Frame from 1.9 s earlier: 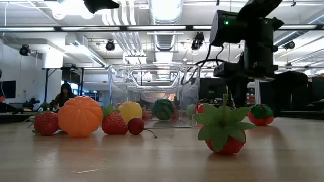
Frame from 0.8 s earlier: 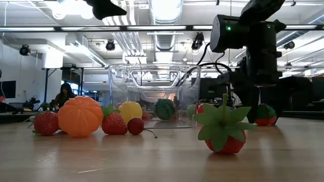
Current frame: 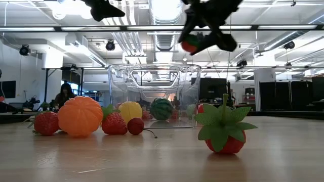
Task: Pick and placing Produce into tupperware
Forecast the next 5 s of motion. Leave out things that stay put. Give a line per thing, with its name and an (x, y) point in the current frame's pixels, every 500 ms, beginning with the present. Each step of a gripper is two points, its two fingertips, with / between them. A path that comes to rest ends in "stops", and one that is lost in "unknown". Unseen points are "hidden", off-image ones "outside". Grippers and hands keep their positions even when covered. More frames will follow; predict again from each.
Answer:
red tomato with green top: (190, 43) (156, 60) (174, 113) stops
robot's left gripper: (124, 13)/outside (119, 16)/outside (112, 34)/(107, 15) (90, 66)/(97, 48) (55, 85)/(74, 74) (24, 107)/(47, 104) (19, 122)/(42, 126) (26, 122)/(48, 125) (27, 120)/(44, 123) (30, 119)/(47, 123) (32, 122)/(44, 125)
robot's right gripper: (178, 45)/(189, 56) (145, 59)/(158, 71) (137, 47)/(160, 67) (168, 23)/(185, 35) (201, 22)/(215, 30) (207, 27)/(220, 33) (208, 27)/(221, 33) (206, 27)/(220, 34) (204, 29)/(218, 35) stops

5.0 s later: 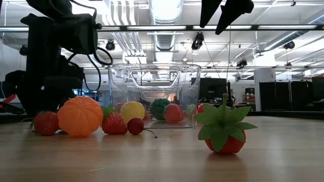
large leafy strawberry: (48, 119) (48, 119) (54, 109) (107, 54) (159, 69) (167, 115) (140, 115) (140, 115) (140, 115) (140, 115) (137, 115)
yellow lemon: (132, 112) (132, 112) (132, 112) (132, 112) (132, 112) (131, 112) (131, 112) (131, 112) (131, 112) (131, 112) (125, 112)
robot's left gripper: (32, 122)/(44, 125) (37, 123)/(44, 125) (48, 116)/(54, 116) (113, 57)/(119, 53) (144, 60)/(153, 51) (132, 54)/(146, 38) (113, 54)/(125, 41) (106, 68)/(118, 58) (101, 59)/(112, 49) (89, 47)/(97, 37) (87, 41)/(93, 32)
robot's right gripper: (203, 28)/(217, 34) (202, 28)/(216, 34) (202, 28)/(216, 34) (203, 28)/(216, 34) (205, 17)/(218, 24) (224, 27)/(237, 32) (215, 68)/(229, 77) (216, 86)/(224, 89) (213, 94)/(215, 93) (205, 106)/(211, 105) (190, 114)/(197, 111)

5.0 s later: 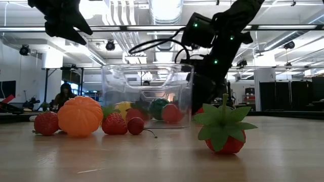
red tomato with green top: (171, 113) (170, 113) (170, 113) (169, 113) (154, 113) (158, 113) stops
large leafy strawberry: (137, 115) (132, 115) (132, 115) (131, 115) (122, 115) stops
round red fruit: (205, 113) (205, 113) (204, 112) (193, 89) (155, 56) (134, 96) (130, 109) (136, 110) stops
clear plastic container: (148, 96) (145, 96) (145, 96) (144, 96) (137, 96) stops
yellow lemon: (125, 112) (123, 112) (123, 112) (122, 112) (114, 112) stops
small green watermelon: (160, 109) (160, 109) (160, 109) (159, 109) (151, 109) (153, 109) stops
robot's left gripper: (87, 42)/(93, 32) (85, 49)/(91, 42) (84, 50)/(90, 43) (85, 51)/(90, 45) (85, 54)/(90, 48) (84, 55)/(90, 49) (84, 55)/(90, 49) (89, 57)/(97, 52) (95, 83)/(105, 79) (104, 95)/(105, 96) (110, 94)/(111, 95)
robot's right gripper: (190, 115)/(198, 111) (201, 120)/(210, 116) (202, 120)/(210, 116) (185, 90)/(196, 92) (145, 54)/(156, 64) (136, 63)/(153, 71) (185, 75)/(203, 76) (188, 79)/(204, 80) (192, 77)/(206, 78) (195, 68)/(207, 69) (194, 67)/(205, 68)

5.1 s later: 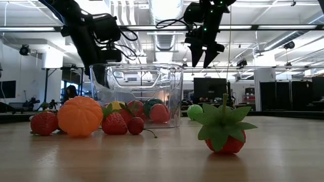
large red pomegranate: hidden hidden hidden hidden hidden hidden (127, 57) (136, 59) (142, 59) (138, 83) (134, 105)
robot's left gripper: (109, 94)/(110, 96) (108, 104)/(106, 108) (109, 114)/(107, 120) (110, 113)/(109, 119) (110, 114)/(109, 118) (103, 88)/(103, 93) (127, 60)/(129, 51) (140, 67)/(141, 53) (145, 68)/(148, 50) (144, 68)/(148, 45) (145, 66)/(149, 38)

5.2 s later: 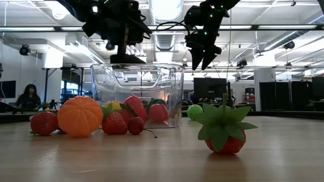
light green round fruit: (195, 112) (195, 112) (195, 112) (195, 112) (195, 112) (199, 112) (200, 112) (201, 112) (194, 102) (178, 74) (164, 63)
robot's left gripper: (145, 61)/(149, 33) (124, 61)/(131, 41) (105, 75)/(116, 65) (100, 85)/(110, 78) (99, 85)/(106, 81) (99, 85)/(106, 82) (99, 85)/(106, 82) (99, 85)/(106, 82) (99, 85)/(106, 82) (92, 87)/(101, 86) (78, 90)/(91, 90)
robot's right gripper: (194, 70)/(202, 70) (197, 72)/(205, 72) (190, 71)/(202, 73) (196, 95)/(211, 100) (189, 101)/(206, 106) (188, 106)/(206, 110) (189, 115)/(207, 119) (190, 115)/(206, 119) (186, 108)/(197, 111) (166, 68)/(175, 76) (155, 61)/(162, 72)

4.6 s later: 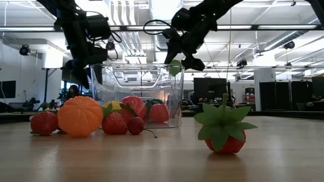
red tomato with green top: (159, 113) (159, 113) (160, 113) (160, 113) (160, 113) (160, 113) (190, 113) (190, 113) (191, 113) stops
large leafy strawberry: (125, 116) (125, 116) (128, 116) (130, 116) (130, 116) (130, 116) (157, 117) (157, 117) (155, 118) (153, 118) (152, 119)
round red fruit: (138, 113) (138, 113) (139, 113) (139, 113) (139, 113) (139, 113) (171, 113) (167, 113) hidden hidden hidden
large red pomegranate: (134, 108) (134, 108) (135, 107) (135, 106) (134, 107) (134, 107) (169, 106) (162, 107) stops
light green round fruit: (174, 68) (162, 62) hidden hidden hidden hidden hidden hidden hidden hidden hidden
clear plastic container: (137, 96) (137, 96) (137, 96) (137, 96) (137, 96) (137, 96) (166, 94) (166, 94) (165, 92) (164, 91) (164, 89)
yellow lemon: (113, 112) (113, 112) (113, 112) (113, 112) (113, 112) (113, 112) (139, 112) (139, 112) (135, 112) (131, 112) (129, 112)
small green watermelon: (154, 109) (154, 109) (157, 109) (158, 109) (157, 109) (157, 109) (188, 108) stops
peeled orange: (80, 117) (80, 117) (80, 117) (80, 117) (80, 117) (80, 117) (80, 117) (80, 117) (71, 119) (62, 121) (56, 123)
small red strawberry: (114, 122) (114, 122) (114, 122) (114, 122) (114, 122) (114, 122) (114, 122) (114, 122) (106, 123) (97, 124) (92, 124)
dark red cherry: (136, 126) (136, 126) (136, 126) (136, 126) (136, 126) (136, 126) (136, 126) (136, 126) (132, 128) (129, 129) (127, 130)
robot's left gripper: (88, 88)/(99, 87) (75, 91)/(89, 91) (66, 95)/(76, 94) (60, 101)/(65, 98) (91, 92)/(100, 85) (102, 111)/(113, 107) (126, 104)/(134, 96) (123, 99)/(131, 90) (126, 100)/(133, 90) (114, 97)/(120, 88) (110, 71)/(117, 62)
robot's right gripper: (164, 66)/(173, 75) (152, 58)/(159, 70) (140, 55)/(150, 66) (136, 47)/(154, 63) (174, 70)/(193, 76) (174, 71)/(192, 76) (180, 75)/(197, 79) (174, 88)/(193, 94) (171, 86)/(190, 94) (171, 86)/(190, 92) (168, 100)/(187, 106)

